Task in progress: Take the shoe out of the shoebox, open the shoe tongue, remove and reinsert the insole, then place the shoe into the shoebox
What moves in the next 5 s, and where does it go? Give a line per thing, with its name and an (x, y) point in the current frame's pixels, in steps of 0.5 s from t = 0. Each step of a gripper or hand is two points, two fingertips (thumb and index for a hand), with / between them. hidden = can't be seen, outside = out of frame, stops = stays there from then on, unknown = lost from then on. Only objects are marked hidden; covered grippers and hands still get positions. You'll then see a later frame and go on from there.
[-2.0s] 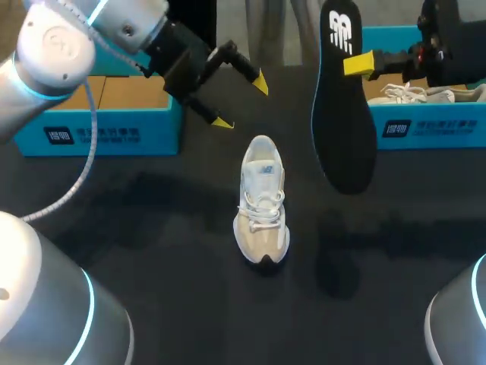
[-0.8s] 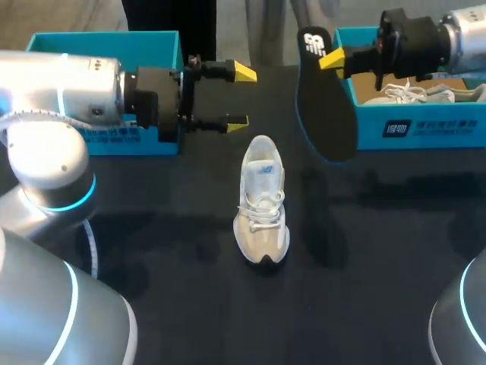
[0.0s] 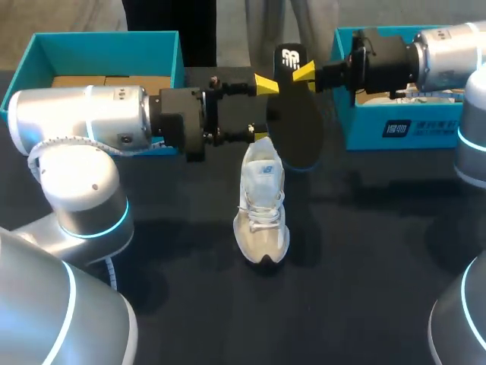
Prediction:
black and blue insole: (294, 109) (289, 107) (288, 103) (278, 102) (268, 105) (261, 105) (258, 104) (256, 106) (254, 110) (255, 112) (254, 115)
robot's left gripper: (278, 89)/(274, 127) (280, 105)/(278, 116) (279, 109)/(279, 112) (269, 103)/(269, 105) (258, 105)/(258, 107) (252, 106)/(252, 108) (250, 105)/(250, 107) (248, 105)/(247, 107) (245, 112)/(245, 115) (246, 109)/(245, 112) (246, 106)/(246, 108)
robot's right gripper: (293, 79)/(293, 79) (287, 78)/(287, 79) (283, 80)/(283, 84) (298, 81)/(300, 109) (315, 85)/(317, 117) (319, 94)/(319, 125) stops

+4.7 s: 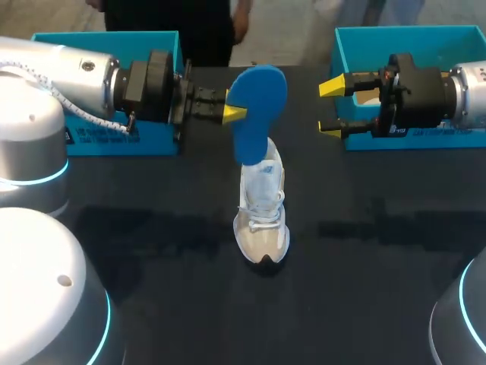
black and blue insole: (256, 113) (253, 116) (252, 123) (254, 135) (256, 142) (257, 142) (257, 142) (255, 140) (252, 138) (250, 138) (248, 137)
robot's left gripper: (246, 108)/(246, 110) (245, 107)/(245, 108) (242, 107)/(243, 107) (245, 115)/(245, 114) (245, 119)/(245, 117) (246, 119)/(245, 117) (247, 117)/(247, 115) (246, 115)/(246, 112) (242, 112)/(242, 110) stops
robot's right gripper: (319, 94)/(319, 125) (319, 94)/(319, 125) (319, 94)/(319, 125) (319, 94)/(319, 125) (319, 94)/(319, 125) (306, 87)/(316, 119) (280, 73)/(305, 103) (264, 73)/(302, 98) (261, 71)/(305, 92) (242, 80)/(291, 95) (224, 87)/(276, 94)

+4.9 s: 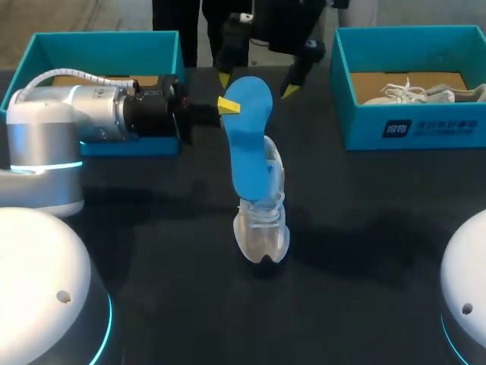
black and blue insole: (248, 137) (248, 136) (247, 137) (246, 138) (245, 139) (244, 141) (242, 142) (240, 142) (238, 141) (236, 139) (235, 139)
robot's left gripper: (240, 111)/(239, 109) (239, 110)/(239, 108) (240, 110)/(240, 108) (241, 112)/(241, 110) (239, 112)/(239, 110) (236, 114)/(235, 112) (234, 115)/(234, 113) (234, 115)/(234, 112) (232, 114)/(231, 111) (228, 112)/(227, 110) (227, 112)/(227, 109)
robot's right gripper: (227, 85)/(278, 93) (217, 96)/(270, 97) (214, 97)/(267, 97) (214, 97)/(268, 97) (213, 93)/(267, 98) (233, 96)/(286, 105) (263, 98)/(312, 109) (276, 98)/(316, 115) (286, 105)/(315, 127) (289, 114)/(306, 139) (291, 118)/(301, 146)

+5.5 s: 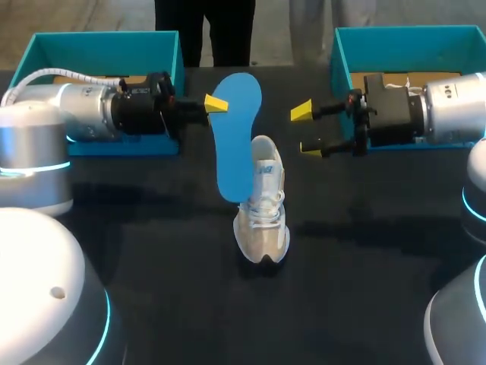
black and blue insole: (235, 135) (232, 119) (232, 103) (231, 99) (231, 92) (232, 90) (232, 89) (232, 90) (232, 91) (234, 97) (238, 97)
robot's left gripper: (227, 109)/(227, 106) (224, 100)/(223, 98) (223, 90)/(223, 90) (223, 89)/(223, 89) (222, 90)/(221, 91) (222, 92)/(222, 94) (225, 87)/(224, 90) (224, 91)/(224, 94) (223, 89)/(223, 92) (226, 98)/(226, 100) (231, 102)/(231, 103)

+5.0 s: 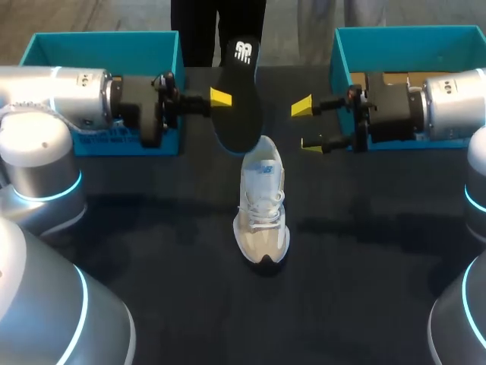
black and blue insole: (238, 97) (249, 98) (257, 99) (261, 100) (264, 101) (267, 93) (268, 75) (263, 65) (260, 59) stops
robot's left gripper: (231, 102)/(231, 103) (241, 104)/(241, 106) (252, 105)/(252, 106) (256, 105)/(256, 107) (257, 106)/(257, 108) (253, 95)/(251, 116) (233, 90)/(229, 118) (222, 94)/(215, 118) stops
robot's right gripper: (292, 113)/(301, 142) (277, 106)/(288, 134) (264, 106)/(275, 133) (263, 113)/(268, 126) (265, 117)/(265, 119) (268, 110)/(269, 111) (270, 102)/(271, 102) (264, 91)/(264, 91) stops

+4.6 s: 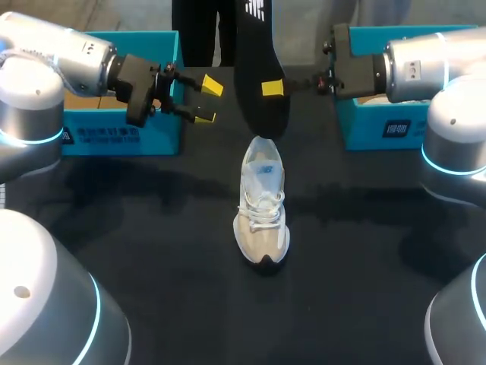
black and blue insole: (260, 59) (260, 59) (260, 59) (260, 59) (260, 59) (262, 59) (263, 59) (263, 68) (264, 78) (264, 83) (266, 96)
human hand: outside outside outside outside outside outside outside outside outside (417, 17)/(424, 24) (428, 23)/(440, 38)
robot's left gripper: (221, 92)/(214, 116) (221, 92)/(214, 116) (221, 92)/(214, 116) (221, 92)/(214, 116) (221, 92)/(214, 116) (219, 97)/(209, 122) (220, 97)/(206, 126) (222, 94)/(207, 124) (234, 97)/(217, 126) (234, 101)/(217, 130) (232, 104)/(215, 132)
robot's right gripper: (263, 90)/(263, 89) (263, 90)/(263, 90) (263, 90)/(263, 90) (263, 90)/(263, 89) (263, 90)/(263, 89) (264, 90)/(264, 90) (266, 87)/(266, 87) (266, 100)/(266, 99) (266, 108)/(266, 107) (266, 109)/(266, 108) (267, 125)/(267, 125)

